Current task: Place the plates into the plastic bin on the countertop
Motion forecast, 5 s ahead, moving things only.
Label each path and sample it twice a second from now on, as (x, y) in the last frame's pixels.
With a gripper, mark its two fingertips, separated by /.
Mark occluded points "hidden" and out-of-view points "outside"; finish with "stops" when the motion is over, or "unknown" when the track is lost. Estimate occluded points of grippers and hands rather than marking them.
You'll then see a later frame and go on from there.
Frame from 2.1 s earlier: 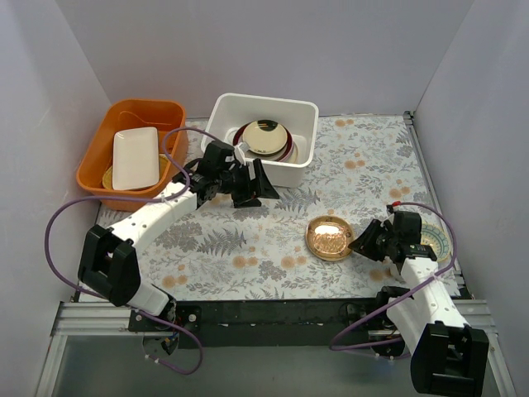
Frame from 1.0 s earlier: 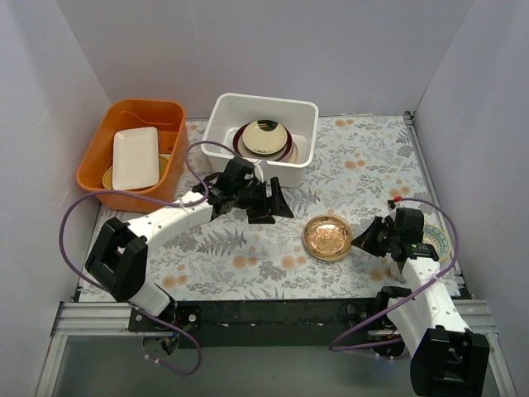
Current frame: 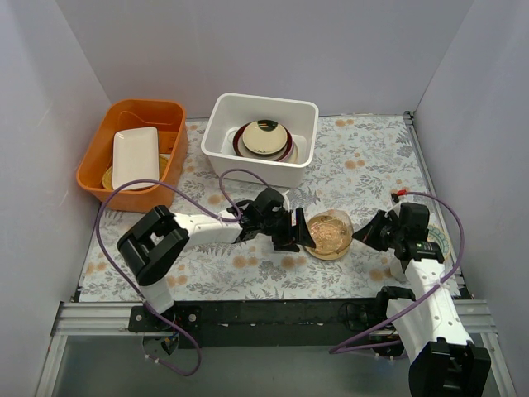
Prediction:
translucent pink glass plate: (330, 232) (334, 234) (337, 236) (336, 236) (336, 235) (334, 230) (330, 225) (329, 221) (318, 197) (298, 151) (281, 130)
robot's left gripper: (300, 249)/(315, 245) (307, 247)/(321, 242) (309, 243)/(323, 239) (309, 243)/(323, 239) (308, 244)/(322, 240) (307, 244)/(321, 240) (317, 235)/(319, 234) (315, 236)/(317, 235) (303, 207)/(306, 206) (285, 164)/(287, 164) (269, 144)/(271, 143)
robot's right gripper: (354, 234)/(354, 234) (358, 237)/(358, 237) (361, 245)/(362, 246) (356, 244)/(361, 247) (356, 245)/(356, 245) (355, 241)/(355, 241) (351, 235)/(351, 235) (340, 227)/(356, 236) (342, 227)/(358, 236) stops

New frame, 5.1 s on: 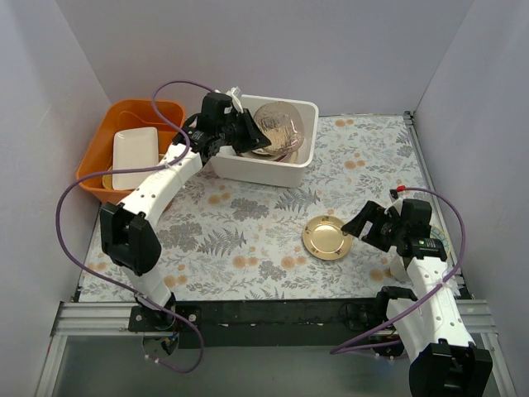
translucent pink glass plate: (279, 128) (270, 127) (267, 132) (265, 135) stops
robot's left gripper: (267, 143)/(270, 142) (261, 140)/(263, 139) (259, 141)/(261, 139) (258, 148)/(262, 145) (252, 149)/(268, 136) (247, 142)/(266, 128) (237, 134)/(258, 120) (237, 128)/(259, 113) (260, 167)/(284, 158) (261, 200)/(284, 193) (263, 229)/(286, 223)
robot's right gripper: (343, 227)/(362, 237) (343, 228)/(363, 238) (344, 229)/(364, 239) (343, 231)/(362, 241) (342, 233)/(361, 243) (342, 233)/(361, 243) (343, 236)/(362, 247) (343, 241)/(361, 252) (344, 248)/(354, 255) (344, 249)/(345, 251) (344, 250)/(344, 250)

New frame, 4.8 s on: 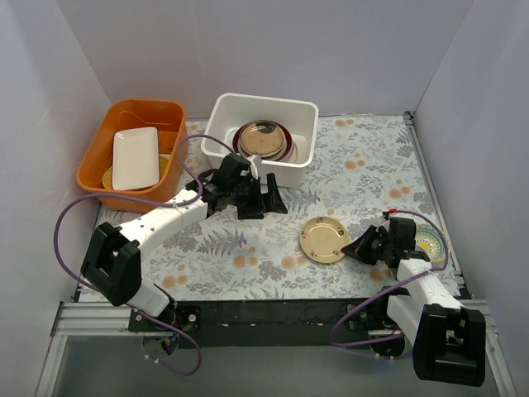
cream plate with small motifs: (324, 240) (323, 241) (321, 239) (317, 237) (315, 238) (313, 240) (312, 241) (309, 237) (308, 213) (303, 177) (287, 150)
robot's left gripper: (263, 216)/(287, 211) (265, 234)/(287, 229) (275, 237)/(297, 232) (281, 242)/(301, 237) (285, 243)/(304, 238) (293, 242)/(301, 240) (298, 242)/(300, 241) (294, 243)/(296, 242) (294, 212)/(297, 212) (288, 168)/(291, 168) (279, 128)/(281, 127)
robot's right gripper: (344, 250)/(344, 250) (344, 248)/(344, 248) (341, 246)/(341, 246) (337, 244)/(337, 244) (335, 243)/(335, 243) (332, 244)/(332, 244) (326, 241)/(335, 247) (325, 237)/(339, 243) (327, 236)/(342, 242) (328, 237)/(344, 243) (328, 239)/(345, 245)

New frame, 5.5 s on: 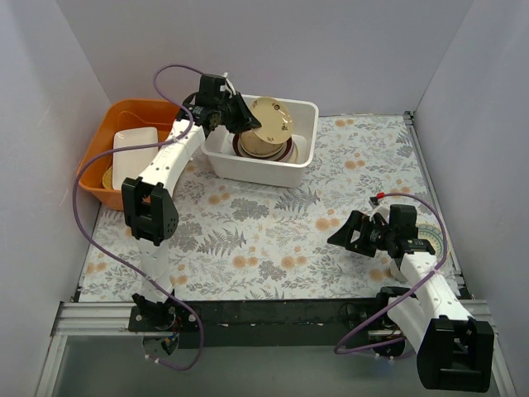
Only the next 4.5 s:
cream plate with small motifs: (270, 121) (267, 130) (264, 135) (260, 138) (257, 139) (254, 140) stops
robot's left gripper: (259, 126)/(261, 125) (256, 135)/(258, 134) (254, 140)/(256, 139) (246, 148)/(258, 139) (241, 146)/(262, 131) (237, 123)/(259, 110) (234, 128)/(257, 117) (222, 140)/(248, 132) (202, 178)/(230, 170) (187, 205)/(216, 196)
robot's right gripper: (329, 239)/(345, 246) (328, 240)/(345, 247) (328, 240)/(345, 247) (329, 240)/(345, 246) (328, 241)/(345, 247) (329, 241)/(346, 247) (331, 237)/(349, 243) (337, 229)/(357, 236) (346, 221)/(369, 228) (351, 222)/(375, 229)

